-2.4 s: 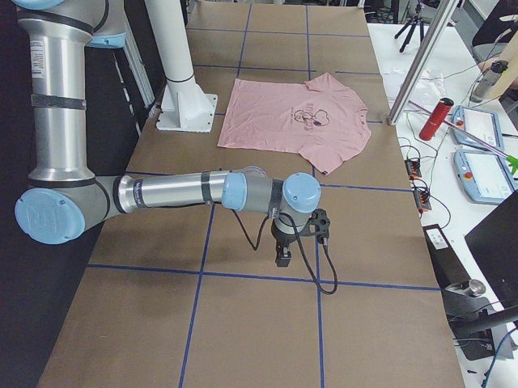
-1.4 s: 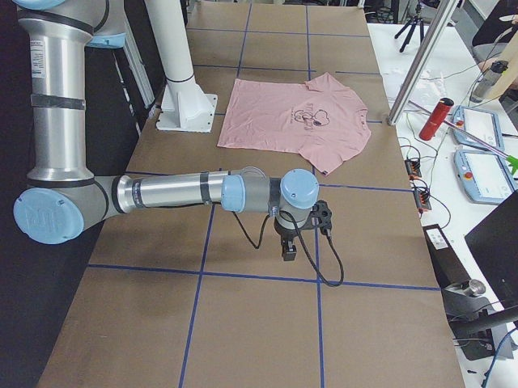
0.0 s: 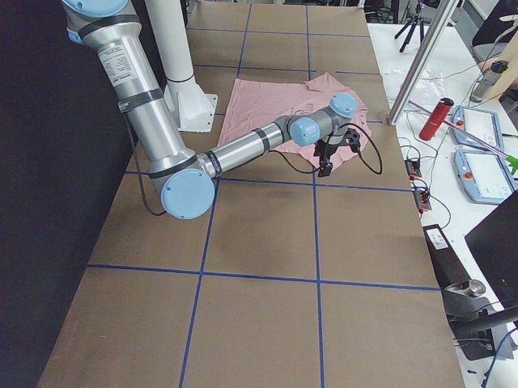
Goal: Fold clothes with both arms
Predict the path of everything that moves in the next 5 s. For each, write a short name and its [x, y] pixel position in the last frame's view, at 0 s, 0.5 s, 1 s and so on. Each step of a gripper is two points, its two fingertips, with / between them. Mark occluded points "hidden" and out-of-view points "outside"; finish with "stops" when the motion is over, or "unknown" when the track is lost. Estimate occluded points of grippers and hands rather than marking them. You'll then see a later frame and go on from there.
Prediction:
robot's left gripper: outside outside outside outside outside outside outside outside outside [306, 8]/[303, 12] [323, 42]/[321, 47]
robot's right gripper: [315, 157]/[319, 176] [326, 158]/[326, 175] [326, 162]/[325, 175] [327, 166]/[326, 176] [327, 170]/[327, 177] [329, 170]/[329, 170] [331, 152]/[331, 152] [332, 138]/[332, 138] [334, 132]/[332, 139] [331, 118]/[327, 134] [318, 116]/[314, 134]

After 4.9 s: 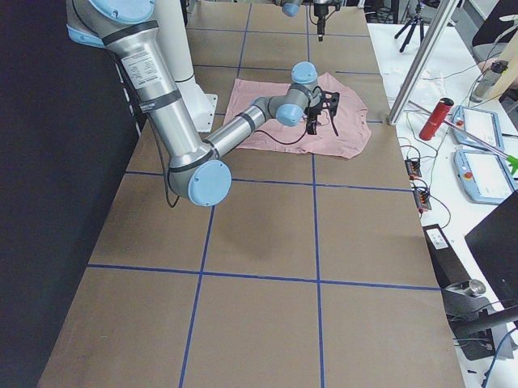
robot's left gripper: [322, 38]/[320, 44] [327, 59]/[327, 65] [326, 68]/[326, 73] [326, 73]/[326, 77] [326, 75]/[325, 78] [328, 77]/[328, 77] [331, 86]/[331, 86] [335, 93]/[335, 93] [335, 95]/[335, 96] [321, 85]/[323, 88] [312, 82]/[314, 84]
robot's right gripper: [319, 115]/[315, 134] [315, 119]/[311, 138] [317, 121]/[312, 140] [318, 121]/[312, 140] [318, 121]/[313, 140] [318, 121]/[312, 140] [318, 123]/[313, 142] [318, 123]/[312, 142] [317, 124]/[312, 143] [307, 113]/[299, 131] [270, 109]/[261, 125]

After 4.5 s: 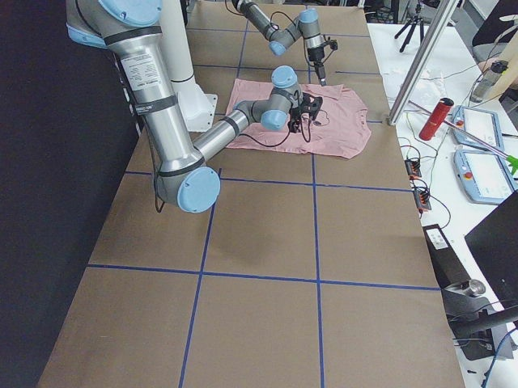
robot's left gripper: [320, 85]/[322, 88] [312, 82]/[314, 84] [310, 80]/[312, 82] [310, 80]/[312, 82] [310, 80]/[312, 82] [310, 80]/[312, 82] [306, 78]/[309, 79] [273, 69]/[276, 71] [248, 71]/[252, 75] [238, 77]/[242, 82] [238, 79]/[241, 83]
robot's right gripper: [306, 113]/[298, 131] [268, 109]/[259, 125] [236, 122]/[227, 134] [229, 137]/[219, 148] [226, 141]/[218, 149] [222, 144]/[220, 146] [220, 140]/[220, 140] stops

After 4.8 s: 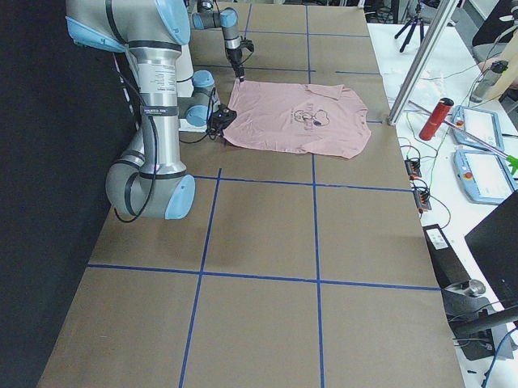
pink printed T-shirt: [295, 118] [295, 118] [295, 118] [293, 119] [293, 119] [297, 119] [302, 119] [310, 119] [314, 119] stops
robot's left gripper: [238, 78]/[241, 83] [237, 80]/[240, 84] [237, 81]/[238, 83] [235, 82]/[235, 82] [224, 77]/[224, 78] [231, 71]/[231, 71] [270, 71]/[270, 71] [300, 71]/[300, 71] [318, 77]/[318, 77] [326, 78]/[326, 78] [326, 78]/[326, 78]
robot's right gripper: [222, 136]/[222, 137] [222, 136]/[222, 136] [222, 136]/[222, 136] [221, 136]/[221, 136] [217, 140]/[217, 141] [233, 134]/[233, 134] [286, 132]/[286, 132] [325, 139]/[325, 139] [338, 146]/[338, 146] [340, 149]/[340, 149] [342, 146]/[342, 146]

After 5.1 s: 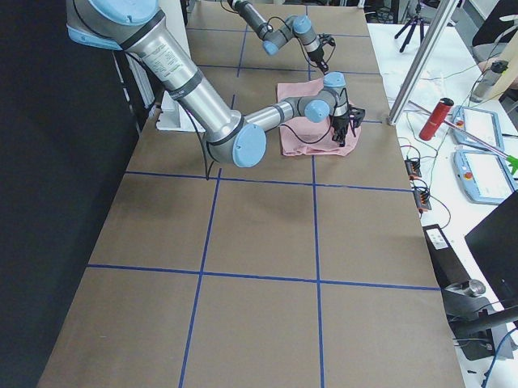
pink printed T-shirt: [316, 119] [316, 119] [316, 119] [316, 119] [316, 119] [316, 119] [316, 119] [304, 124] [287, 131] [261, 135] [246, 138]
robot's left gripper: [326, 78]/[326, 78] [326, 77]/[327, 79] [325, 73]/[327, 74] [322, 72]/[325, 73] [322, 72]/[324, 74] [322, 72]/[324, 74] [322, 72]/[324, 74] [322, 72]/[325, 73] [317, 72]/[319, 73] [306, 70]/[308, 70] [286, 68]/[291, 69]
robot's right gripper: [343, 145]/[342, 146] [345, 142]/[342, 147] [329, 130]/[321, 145] [301, 134]/[292, 147] [292, 143]/[284, 154] [289, 148]/[282, 157] [286, 153]/[285, 154] [278, 148]/[277, 149] [231, 141]/[231, 141] [192, 134]/[191, 135] [198, 123]/[190, 135]

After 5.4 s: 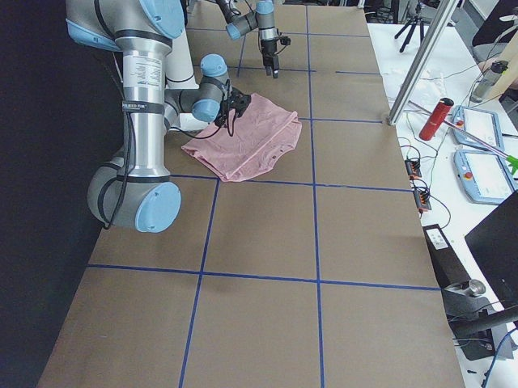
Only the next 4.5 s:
pink printed T-shirt: [246, 138] [246, 138] [246, 138] [246, 138] [246, 138] [254, 135] [265, 130] [276, 125] [286, 121] [296, 118]
robot's left gripper: [269, 77]/[275, 80] [255, 89]/[261, 94] [254, 91]/[258, 97] [254, 93]/[257, 98] [251, 95]/[254, 99] [253, 98]/[253, 98] [268, 92]/[268, 92] [312, 86]/[312, 87] [339, 90]/[339, 90] [334, 81]/[337, 84]
robot's right gripper: [235, 111]/[225, 127] [262, 110]/[253, 128] [270, 110]/[261, 129] [271, 112]/[262, 130] [271, 112]/[262, 130] [271, 113]/[262, 131] [271, 113]/[262, 131] [272, 116]/[263, 133] [272, 115]/[263, 132] [262, 113]/[253, 129]

